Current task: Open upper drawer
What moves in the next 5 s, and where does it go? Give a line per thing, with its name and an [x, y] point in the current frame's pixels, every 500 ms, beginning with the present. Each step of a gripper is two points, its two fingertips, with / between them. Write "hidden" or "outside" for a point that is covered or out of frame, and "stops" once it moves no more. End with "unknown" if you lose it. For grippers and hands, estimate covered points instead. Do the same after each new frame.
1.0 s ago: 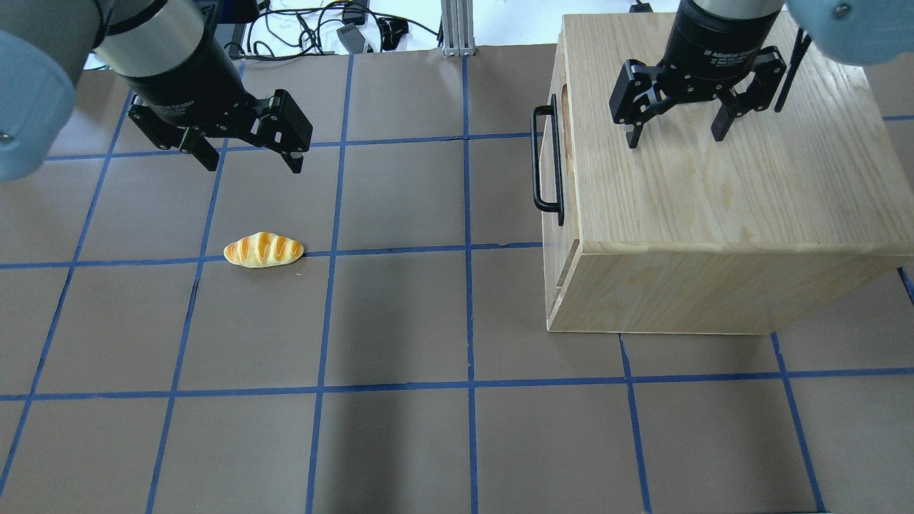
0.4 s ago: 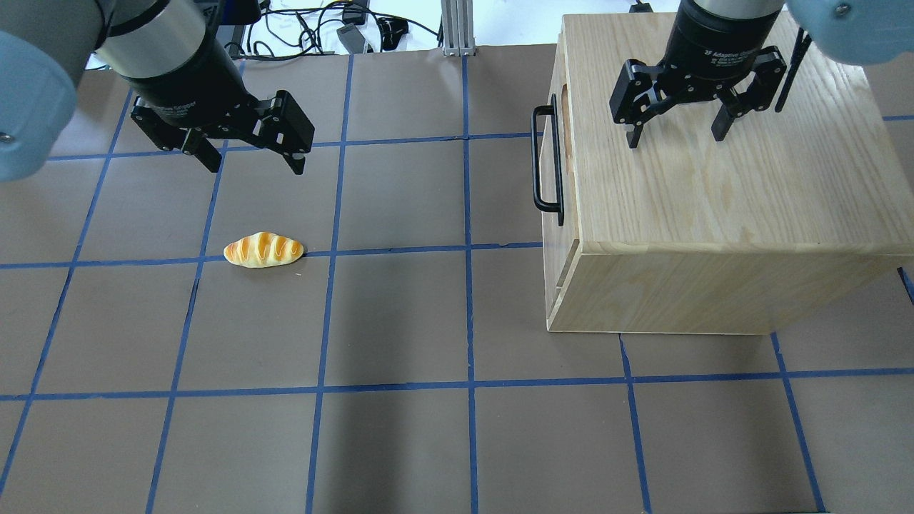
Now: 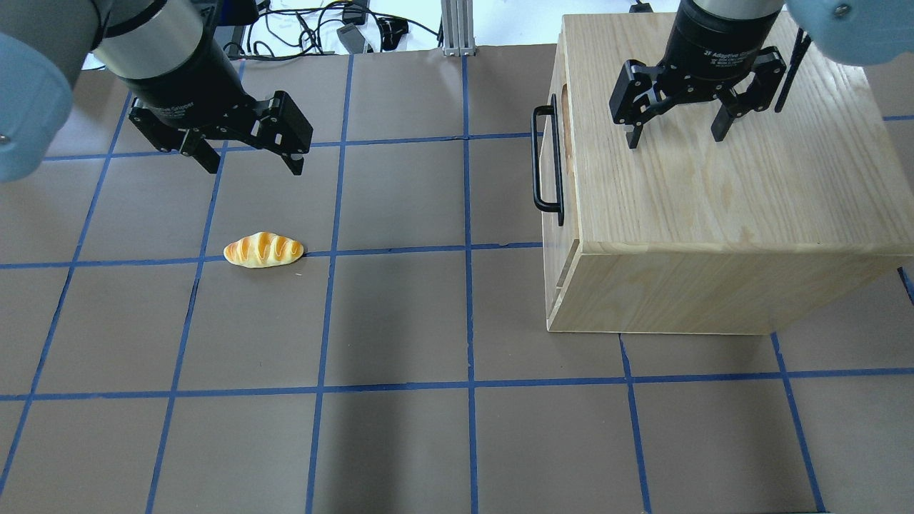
wooden upper drawer: [643, 157] [643, 157] [643, 157] [643, 157] [643, 157] [643, 157] [641, 157] [636, 158] [631, 158] [619, 158] [591, 160]
black drawer handle: [546, 158] [546, 158] [546, 158] [546, 158] [546, 158] [546, 158] [543, 159] [536, 159] [528, 160] [515, 160] [485, 162]
robot's left gripper: [221, 167]/[297, 169] [214, 171]/[291, 172] [257, 161]/[327, 152] [349, 142]/[410, 117] [441, 155]/[495, 119] [474, 174]/[528, 141] [486, 186]/[541, 155] [487, 190]/[540, 161] [481, 193]/[535, 168] [460, 190]/[516, 169] [426, 192]/[483, 176]

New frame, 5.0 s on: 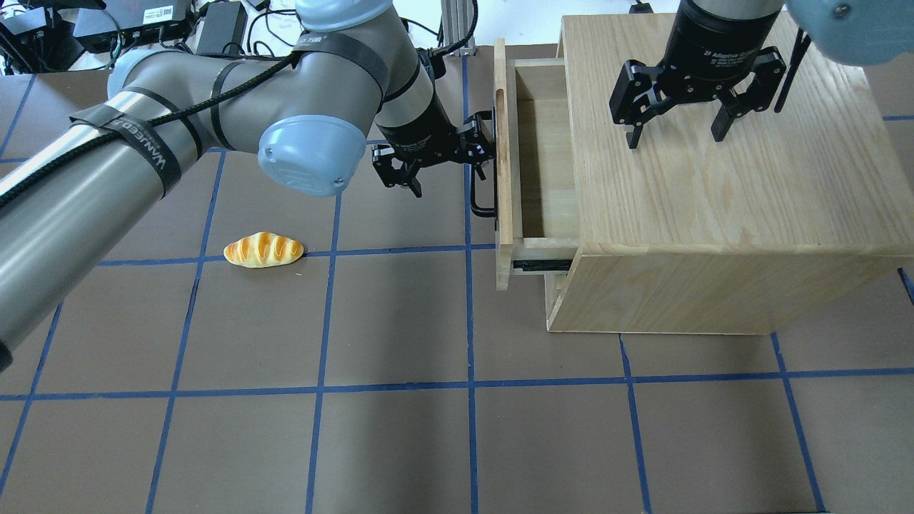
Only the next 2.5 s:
wooden upper drawer: [588, 160] [548, 160] [516, 161] [504, 161] stops
black drawer handle: [481, 163] [439, 161] [408, 164] [397, 166] [408, 187] [370, 296]
robot's left gripper: [422, 192]/[479, 177] [384, 188]/[441, 174] [350, 192]/[407, 178] [341, 192]/[398, 178] [340, 185]/[398, 171] [326, 179]/[387, 164]

